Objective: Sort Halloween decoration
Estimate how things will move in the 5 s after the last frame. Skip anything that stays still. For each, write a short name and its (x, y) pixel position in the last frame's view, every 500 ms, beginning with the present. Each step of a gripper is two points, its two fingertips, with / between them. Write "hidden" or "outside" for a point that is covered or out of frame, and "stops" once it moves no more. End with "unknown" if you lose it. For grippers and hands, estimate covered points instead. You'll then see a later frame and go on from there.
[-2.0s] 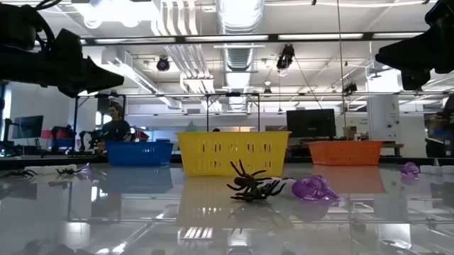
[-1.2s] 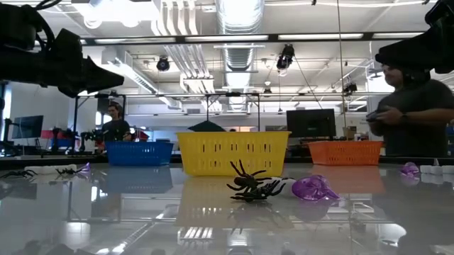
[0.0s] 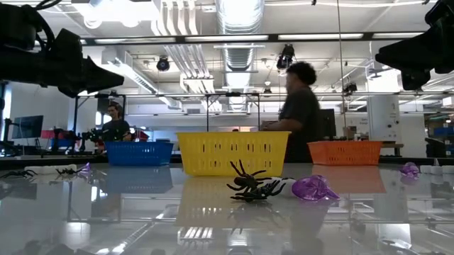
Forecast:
robot's left gripper: (123, 83)/(124, 81) (123, 83)/(124, 81) (123, 83)/(124, 81) (123, 83)/(124, 81) (123, 82)/(124, 80) (124, 77)/(124, 74) (124, 79)/(125, 77) (126, 93)/(128, 89) (132, 79)/(133, 72) (142, 63)/(143, 52) (107, 81)/(109, 71)
robot's right gripper: (379, 64)/(376, 67) (379, 64)/(376, 67) (379, 64)/(376, 67) (378, 63)/(376, 68) (378, 64)/(376, 69) (378, 64)/(376, 69) (378, 64)/(376, 69) (378, 61)/(375, 66) (367, 61)/(367, 67) (365, 57)/(367, 70) (367, 33)/(371, 45)

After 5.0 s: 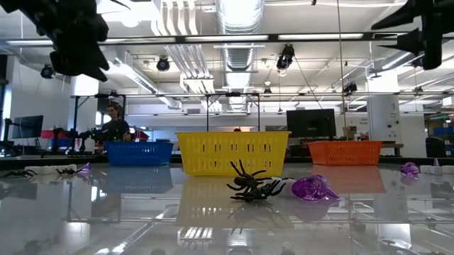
purple plastic ring: (84, 169) (84, 169) (84, 169) (84, 169) (84, 169) (85, 169) (86, 169) (86, 169) (93, 164) (100, 161) (121, 143)
robot's left gripper: (106, 82)/(108, 73) (83, 119)/(85, 111) (82, 141)/(85, 137) (85, 156)/(87, 154) (77, 166)/(78, 164) (81, 173)/(83, 173) (80, 175)/(82, 176) (80, 176)/(80, 176) (86, 166)/(86, 166) (92, 162)/(92, 162) (115, 146)/(115, 146)
robot's right gripper: (367, 31)/(372, 43) (370, 9)/(374, 22) (370, 10)/(374, 23) (370, 10)/(374, 23) (370, 10)/(374, 23) (370, 9)/(374, 22) (370, 5)/(372, 19) stops

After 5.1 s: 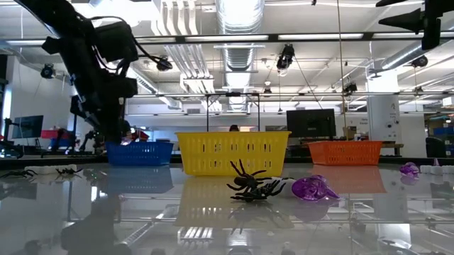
purple plastic ring: (124, 140) (134, 135) (139, 136) hidden hidden hidden hidden hidden hidden hidden hidden
robot's left gripper: (119, 144)/(119, 144) (136, 134)/(136, 134) (131, 137)/(131, 137) (136, 149)/(136, 149) (143, 138)/(147, 137) (139, 99)/(142, 98) (139, 73)/(141, 70) (139, 68)/(139, 64) (139, 66)/(138, 62) (138, 62)/(137, 59) (137, 58)/(135, 55)
robot's right gripper: (370, 6)/(373, 19) (370, 6)/(373, 19) (370, 6)/(373, 19) (370, 6)/(373, 19) (370, 6)/(373, 20) (369, 10)/(372, 23) (366, 25)/(368, 39) (349, 42)/(353, 53) (388, 98)/(402, 103) (415, 131)/(438, 131) (423, 154)/(451, 151)

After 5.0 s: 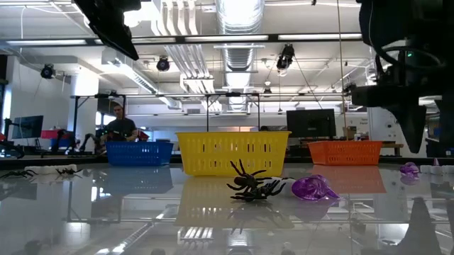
white plastic vampire teeth: (437, 169) (438, 169) (438, 171) (437, 170) (420, 158) (392, 144) (364, 133) (348, 126) hidden hidden hidden
robot's left gripper: (137, 58)/(135, 55) (136, 59)/(135, 55) (135, 59)/(134, 55) (135, 59)/(133, 56) (134, 60)/(132, 56) (134, 60)/(132, 57) (141, 64)/(140, 61) (142, 71)/(141, 68) stops
robot's right gripper: (423, 154)/(451, 151) (420, 172)/(449, 170) (426, 178)/(446, 177) (435, 176)/(436, 176) (423, 160)/(423, 160) (389, 131)/(389, 131) (360, 122)/(361, 122) (338, 132)/(339, 132) (338, 144)/(338, 144) (332, 142)/(337, 142) (310, 117)/(318, 119)

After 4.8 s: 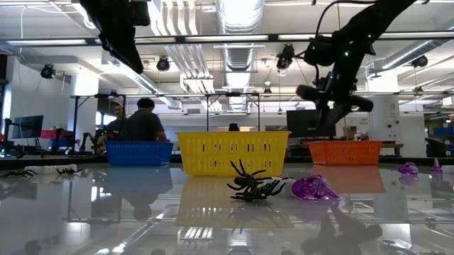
robot's left gripper: (141, 73)/(141, 70) (141, 74)/(141, 70) (138, 67)/(136, 60) (140, 67)/(137, 61) (135, 69)/(133, 63) (128, 71)/(124, 65) stops
robot's right gripper: (318, 129)/(325, 130) (306, 95)/(313, 99) (289, 66)/(295, 74) (277, 76)/(278, 86) (245, 78)/(247, 93) (235, 107)/(236, 124) (242, 140)/(244, 154) (245, 150)/(248, 164) (247, 163)/(250, 173) (249, 164)/(251, 172) (244, 188)/(247, 194)

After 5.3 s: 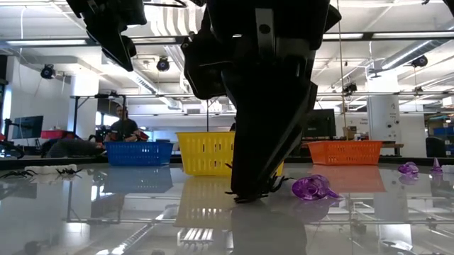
black toy spider: (245, 183) (240, 161) (234, 144) (232, 144) (232, 145) (223, 149) (224, 162) (225, 175) (225, 183) stops
black toy spider: (259, 191) (252, 168) (246, 149) (244, 151) (243, 153) (230, 159) (224, 170) (217, 182) (213, 189) stops
robot's right gripper: (247, 192)/(250, 199) (248, 191)/(248, 191) (231, 145)/(231, 147) (228, 147)/(229, 150) (229, 147)/(231, 150) (218, 154)/(220, 156) (214, 150)/(222, 159) (222, 159)/(231, 168) (221, 163)/(228, 169) (213, 164)/(219, 170) (217, 187)/(218, 188)

